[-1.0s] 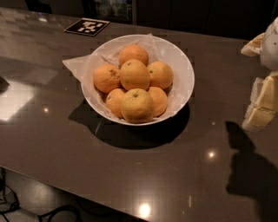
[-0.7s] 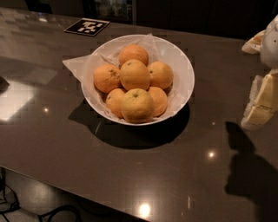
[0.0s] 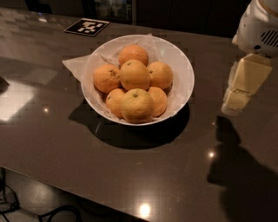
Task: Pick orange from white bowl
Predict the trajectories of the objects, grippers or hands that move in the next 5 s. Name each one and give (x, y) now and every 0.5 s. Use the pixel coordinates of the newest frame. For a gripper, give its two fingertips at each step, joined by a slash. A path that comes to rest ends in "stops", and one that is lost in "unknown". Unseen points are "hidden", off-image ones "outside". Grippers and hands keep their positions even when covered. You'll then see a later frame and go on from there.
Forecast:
robot gripper: (228, 112)/(234, 42) (214, 110)/(223, 42) (184, 109)/(202, 44) (179, 106)/(197, 42) (164, 100)/(184, 40) (158, 96)/(178, 39) (152, 93)/(174, 38) (144, 90)/(165, 38) (136, 88)/(156, 41) (132, 87)/(152, 44) (129, 85)/(148, 47)

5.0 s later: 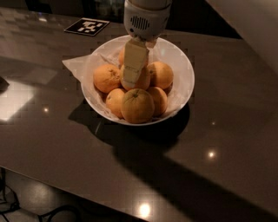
orange: (135, 75) (135, 75) (135, 75) (135, 75) (135, 75) (135, 75) (136, 75) (137, 73) (138, 69) (141, 57) (146, 51)
robot gripper: (129, 85)/(148, 47) (127, 84)/(146, 51) (126, 85)/(145, 53) (127, 86)/(145, 57) (127, 88)/(146, 61) (128, 89)/(146, 63) (131, 86)/(145, 67) (132, 85)/(146, 66) (135, 80)/(148, 61) (139, 70)/(151, 49) (146, 66)/(156, 42)

